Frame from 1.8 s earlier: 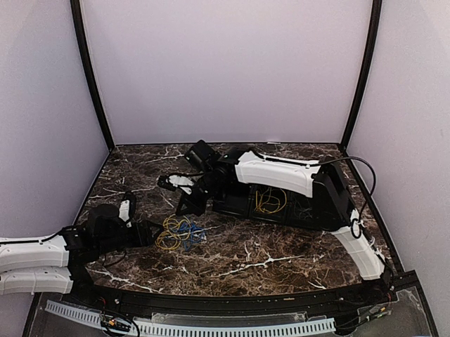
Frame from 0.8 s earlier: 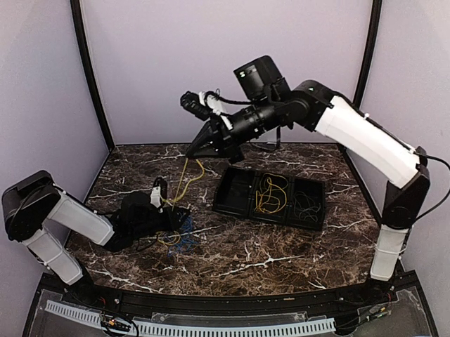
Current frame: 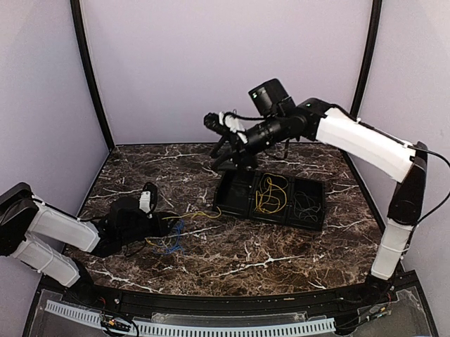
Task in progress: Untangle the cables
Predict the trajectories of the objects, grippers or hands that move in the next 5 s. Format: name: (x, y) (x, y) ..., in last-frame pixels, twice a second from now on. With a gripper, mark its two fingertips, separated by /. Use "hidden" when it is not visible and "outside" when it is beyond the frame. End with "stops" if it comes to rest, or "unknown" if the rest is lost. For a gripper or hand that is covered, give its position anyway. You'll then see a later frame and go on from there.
yellow cable: (188, 218) (184, 219) (187, 214) (195, 160) (223, 139) (248, 160) (271, 180) (273, 185) (277, 186) (271, 190) (271, 192)
robot's left gripper: (171, 217)/(178, 217) (171, 215)/(177, 216) (167, 219)/(177, 220) (166, 229)/(177, 229) (165, 216)/(176, 217) (153, 202)/(165, 203) (149, 201)/(161, 202) stops
robot's right gripper: (212, 169)/(212, 156) (191, 226)/(190, 212) (182, 209)/(182, 209) (189, 128)/(189, 127) (230, 132)/(230, 131) (264, 156)/(264, 156) (276, 171)/(276, 171) (282, 181)/(282, 181) (290, 181)/(290, 181) (274, 182)/(274, 182) (269, 193)/(269, 193)

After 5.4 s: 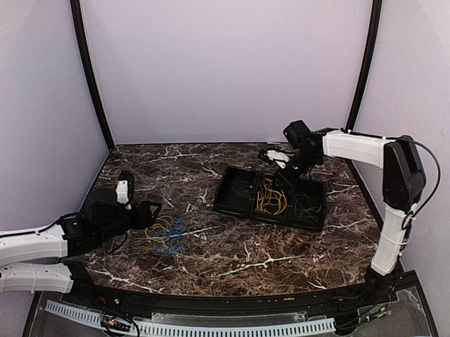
yellow cable: (159, 229) (159, 229) (159, 229) (159, 229) (158, 231) (155, 225) (150, 209) (147, 199) (149, 193) (160, 198) (163, 198)
blue cable: (169, 234) (169, 234) (169, 234) (169, 234) (169, 235) (168, 229) (167, 217) (159, 209) (158, 208) (167, 215) (172, 219)
blue cable: (168, 242) (168, 242) (168, 242) (168, 242) (168, 242) (168, 242) (167, 241) (159, 225) (158, 217) (167, 226) (170, 228)
robot's left gripper: (146, 206)/(161, 205) (141, 214)/(159, 212) (139, 222)/(153, 218) (136, 227)/(149, 220) (143, 236)/(153, 230) (145, 233)/(153, 228) (150, 228)/(151, 228) (143, 219)/(143, 219) (134, 180)/(134, 180) (149, 192)/(150, 192) (157, 200)/(158, 200)
robot's right gripper: (272, 188)/(275, 184) (267, 176)/(271, 169) (207, 211)/(208, 200) (171, 219)/(173, 208) (162, 224)/(165, 216) (160, 212)/(160, 212) (152, 159)/(152, 159) (173, 164)/(173, 164) (203, 220)/(205, 209) (162, 188)/(166, 172) (163, 192)/(164, 189)

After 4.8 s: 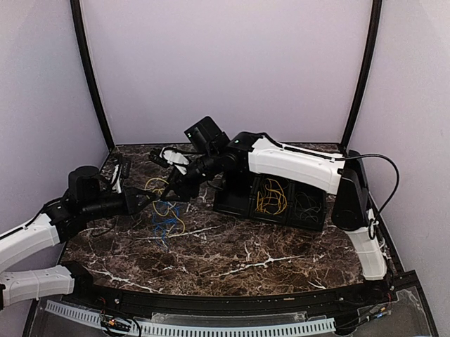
yellow cable: (162, 199) (163, 195) (168, 173) (175, 158) (179, 162) (179, 164) (179, 172) (171, 175) (171, 174) (211, 141) (206, 142)
blue cable: (167, 216) (181, 224) (187, 223) (191, 218) (201, 217) (201, 219) (199, 223) (194, 229) (195, 225) (229, 199) (215, 205)
blue cable: (165, 227) (176, 230) (180, 230) (186, 229) (197, 228) (197, 229) (195, 230) (190, 236) (191, 234) (229, 215) (211, 223)
robot's left gripper: (155, 196)/(155, 196) (158, 205)/(163, 204) (158, 207)/(159, 207) (158, 206)/(163, 206) (160, 188)/(165, 193) (155, 165)/(161, 170) (152, 153)/(162, 152) (146, 164)/(155, 161) (138, 193)/(142, 192) (133, 218)/(138, 216) (174, 206)/(181, 212)
robot's right gripper: (162, 199)/(166, 187) (162, 186)/(162, 186) (164, 163)/(164, 163) (181, 123)/(181, 122) (178, 138)/(178, 138) (177, 142)/(177, 142) (169, 153)/(169, 153) (166, 153)/(166, 153) (174, 139)/(175, 138) (203, 84)/(203, 84) (198, 93)/(199, 92)

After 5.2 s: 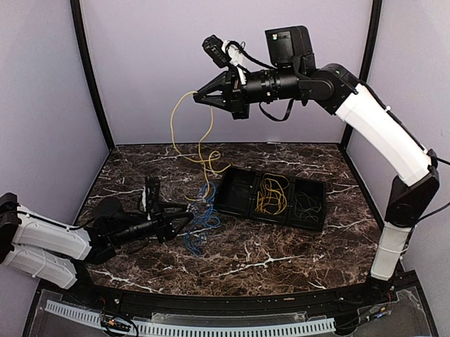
yellow cable: (200, 146) (201, 139) (221, 120) (219, 124) (218, 127) (217, 128) (230, 126) (252, 125) (272, 151) (273, 150) (272, 161)
blue cable: (205, 211) (217, 198) (231, 182) (241, 185) (236, 189) (229, 189) (214, 196) (193, 209) (179, 205) (176, 209) (175, 211)
blue cable: (200, 229) (211, 217) (224, 201) (238, 205) (233, 211) (226, 211) (213, 215) (194, 225) (181, 222) (178, 227) (176, 229)
robot's left gripper: (186, 207)/(192, 215) (201, 204)/(201, 204) (194, 211)/(202, 217) (223, 182)/(231, 187) (224, 197)/(231, 203) (226, 194)/(228, 196) (209, 215)/(210, 215) (187, 219)/(188, 219) (177, 208)/(177, 209) (174, 216)/(174, 216) (173, 215)/(173, 215)
robot's right gripper: (196, 98)/(196, 97) (194, 98)/(194, 98) (224, 74)/(224, 74) (218, 78)/(218, 78) (218, 78)/(218, 78) (216, 80)/(217, 80) (237, 66)/(238, 66) (271, 60)/(271, 60) (273, 126)/(273, 126) (277, 109)/(277, 109) (278, 126)/(278, 126)

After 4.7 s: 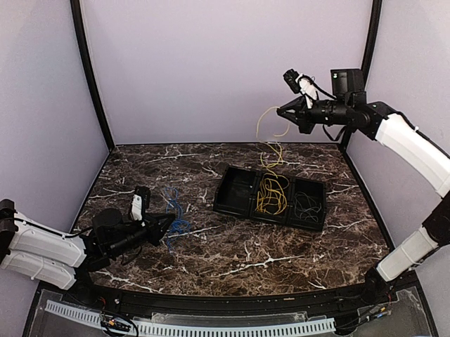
yellow cable: (272, 149) (273, 173) (271, 188) (271, 198) stops
blue cable: (175, 211) (175, 211) (174, 211) (180, 207) (194, 210) (203, 216) (206, 215) (206, 214) (207, 202) (216, 186) (229, 162)
blue cable: (176, 229) (176, 229) (175, 228) (180, 225) (194, 230) (201, 232) (204, 231) (203, 231) (201, 224) (201, 218) (188, 219)
robot's left gripper: (174, 215)/(174, 216) (173, 215)/(173, 215) (172, 215)/(173, 215) (178, 212)/(178, 212) (192, 216)/(192, 216) (199, 217)/(200, 217) (201, 220)/(201, 220) (201, 219)/(201, 219) (199, 217)/(199, 217) (185, 224)/(185, 224) (171, 228)/(171, 229)
robot's right gripper: (278, 112)/(279, 112) (278, 142)/(278, 142) (271, 174)/(271, 174) (272, 192)/(274, 189) (253, 173)/(256, 160) (211, 199)/(212, 191) (210, 196)/(208, 193) (216, 202)/(211, 198) (211, 195)/(211, 195) (243, 137)/(243, 137) (268, 105)/(268, 105)

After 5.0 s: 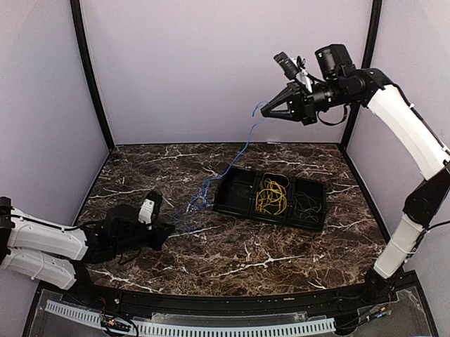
blue cable: (226, 166) (279, 92) (266, 109) (253, 137) (242, 156) (239, 171) (238, 184) (239, 192) (239, 197) stops
blue cable: (189, 218) (170, 227) (167, 226) (166, 226) (166, 226) (166, 226) (167, 225) (170, 220) (172, 212) (172, 207) (166, 204)
robot's left gripper: (173, 227)/(173, 227) (157, 243)/(157, 243) (156, 238)/(156, 238) (156, 239)/(156, 239) (156, 238)/(157, 238) (156, 238)/(157, 238) (156, 238)/(156, 238) (160, 227)/(160, 227) (164, 212)/(165, 212) (164, 209)/(164, 209) (160, 203)/(160, 203)
robot's right gripper: (264, 112)/(264, 112) (306, 50)/(306, 50) (288, 59)/(288, 59) (261, 65)/(261, 65) (251, 111)/(251, 111) (248, 134)/(248, 134) (236, 174)/(236, 174) (228, 188)/(233, 175) (199, 217)/(198, 201) (183, 210)/(182, 198) (180, 213)/(180, 213)

